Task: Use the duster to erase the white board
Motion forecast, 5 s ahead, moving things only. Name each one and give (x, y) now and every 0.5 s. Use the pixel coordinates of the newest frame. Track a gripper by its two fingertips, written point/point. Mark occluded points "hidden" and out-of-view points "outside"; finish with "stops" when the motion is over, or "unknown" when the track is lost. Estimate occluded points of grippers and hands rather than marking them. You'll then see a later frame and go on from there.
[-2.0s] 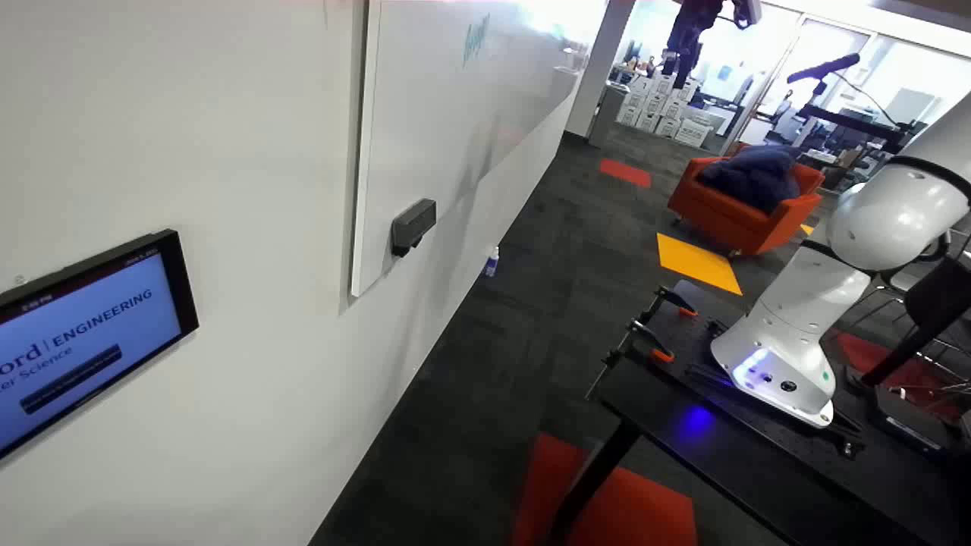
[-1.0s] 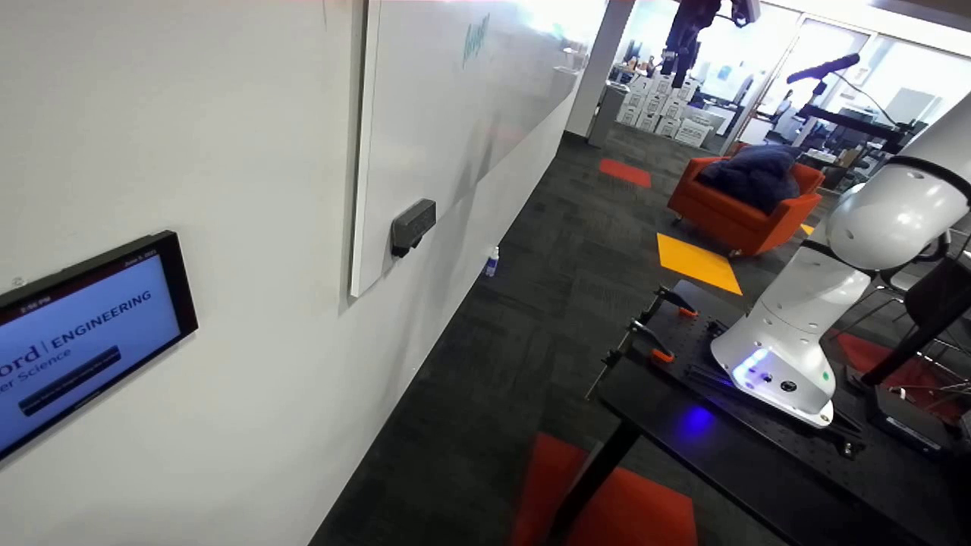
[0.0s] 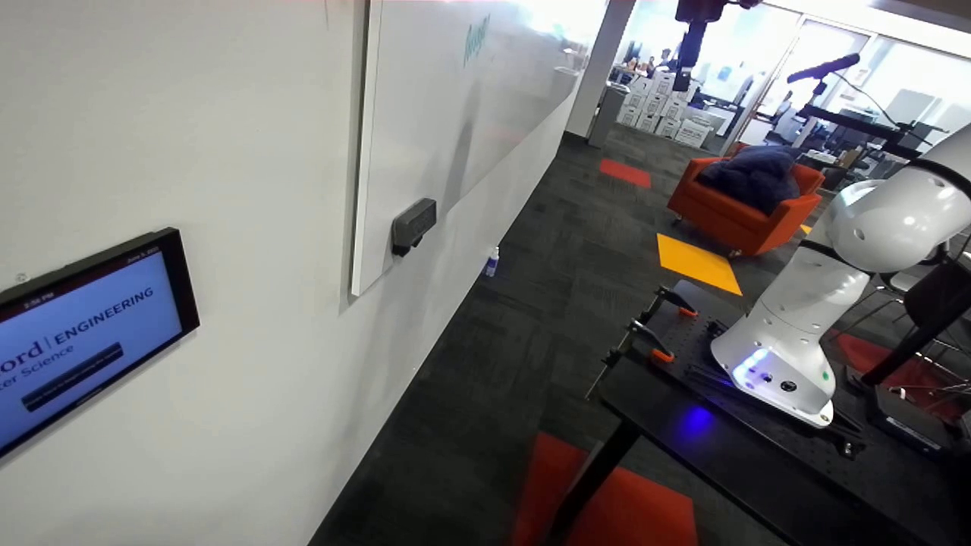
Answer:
gripper: (677, 90)/(679, 91) (652, 103)/(658, 111) (609, 146)/(624, 174) (610, 141)/(625, 171) (587, 152)/(610, 192) (571, 164)/(595, 207) (567, 164)/(591, 208) (547, 180)/(566, 229) (536, 176)/(542, 229) (528, 185)/(536, 237) (501, 204)/(504, 249)

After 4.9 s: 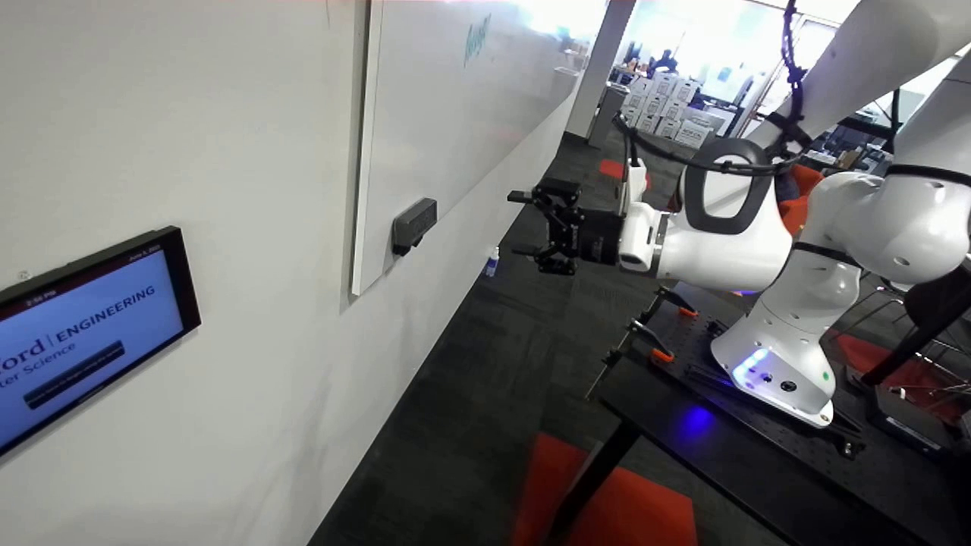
dark grey whiteboard duster: (414, 223) (414, 223) (414, 223) (414, 223) (414, 223) (414, 223) (414, 223) (414, 223) (414, 223) (413, 218) (430, 201)
gripper: (510, 200)/(515, 247) (467, 212)/(473, 254) (453, 217)/(461, 258) (441, 202)/(444, 240) (425, 197)/(428, 238) (428, 203)/(434, 242) (425, 204)/(428, 244) (426, 198)/(426, 237) (422, 196)/(422, 234) (415, 202)/(415, 225) (421, 194)/(420, 217)

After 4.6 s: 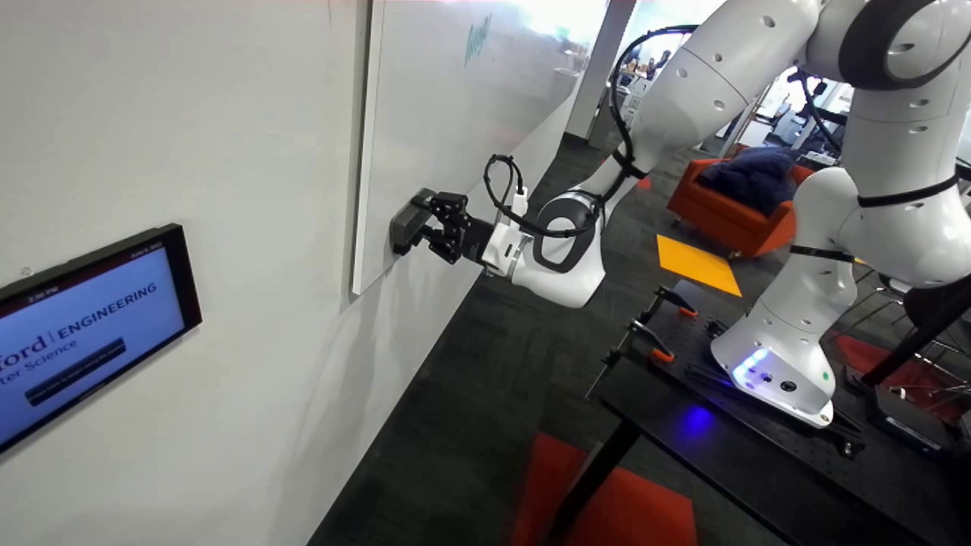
dark grey whiteboard duster: (413, 217) (435, 197) (457, 177) (480, 154) (506, 105) (530, 58) (522, 41) (513, 24) (505, 10) stops
gripper: (415, 202)/(415, 225) (428, 187)/(427, 210) (467, 148)/(469, 173) (480, 141)/(481, 167) (516, 84)/(512, 114) (536, 50)/(527, 79) (535, 42)/(525, 67) outside/(507, 6) outside/(499, 17) outside/(492, 5) (505, 1)/(495, 20)

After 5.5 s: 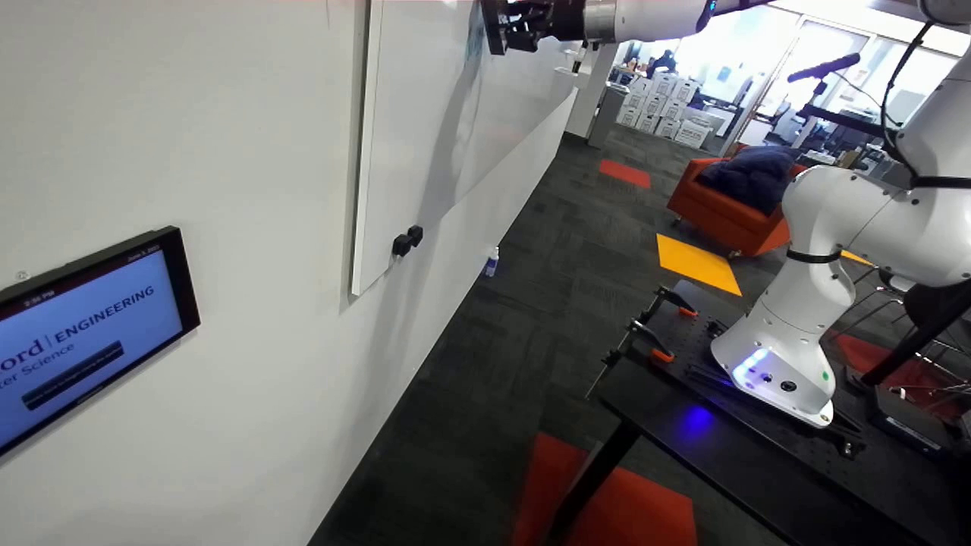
dark grey whiteboard duster: (495, 20) (493, 71) (480, 88) (481, 70) (481, 53) (474, 52) (476, 29) (492, 6) (498, 23) (524, 43) (533, 49)
gripper: (500, 12)/(491, 31) (497, 66)/(492, 85) (477, 98)/(472, 114) (484, 68)/(478, 80) (484, 49)/(477, 64) (471, 54)/(465, 74) (479, 22)/(469, 44) outside/(489, 15) (502, 12)/(492, 36) (525, 35)/(520, 66) (533, 38)/(528, 70)

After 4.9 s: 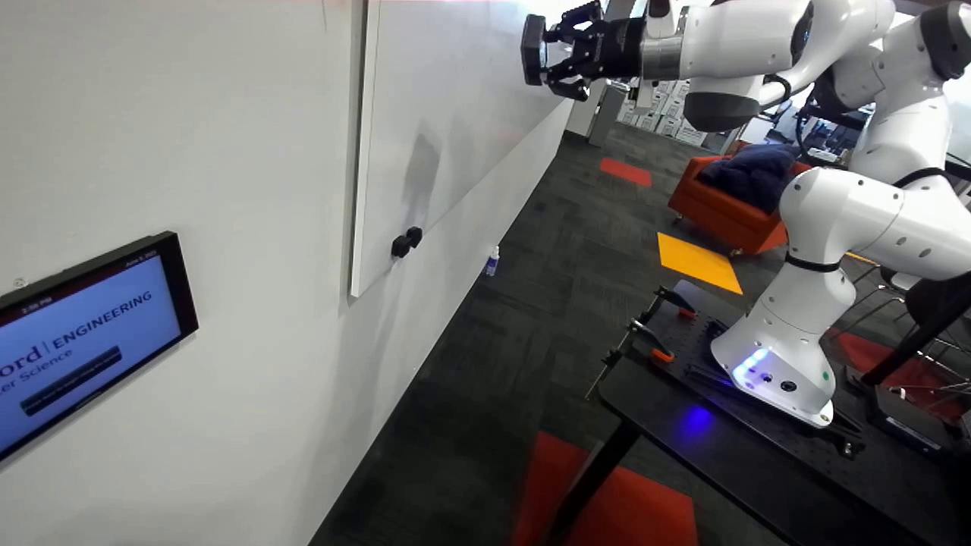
dark grey whiteboard duster: (534, 50) (530, 48) (502, 73) (474, 127) (471, 147) (473, 209) (469, 214) (465, 205) (459, 208) (452, 212) (431, 214)
gripper: (534, 40)/(529, 72) (527, 32)/(525, 69) (500, 59)/(501, 102) (468, 114)/(474, 156) (466, 127)/(473, 168) (464, 198)/(478, 229) (466, 195)/(480, 223) (464, 181)/(473, 210) (456, 192)/(463, 220) (452, 195)/(460, 223) (430, 198)/(436, 226)

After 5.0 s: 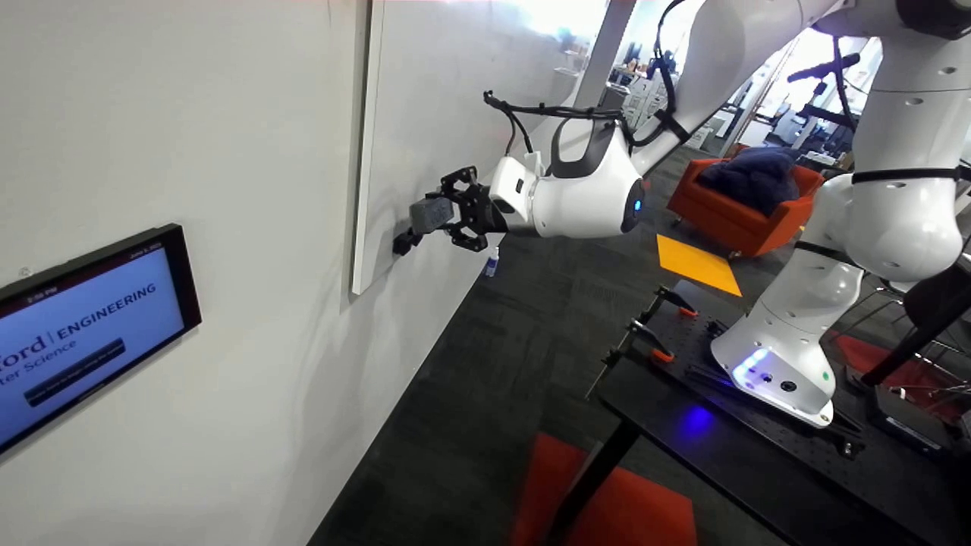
dark grey whiteboard duster: (431, 214) (418, 220) (413, 218) (413, 226) (413, 226) (413, 221) (413, 220) (413, 223) (420, 228) (419, 290) (416, 373)
gripper: (430, 198)/(436, 226) (418, 205)/(423, 232) (414, 201)/(419, 228) (412, 207)/(420, 233) (413, 207)/(420, 232) (414, 202)/(420, 228) (412, 191)/(421, 229) (410, 189)/(420, 233) (420, 194)/(430, 237) (433, 187)/(442, 230) (463, 172)/(475, 221)

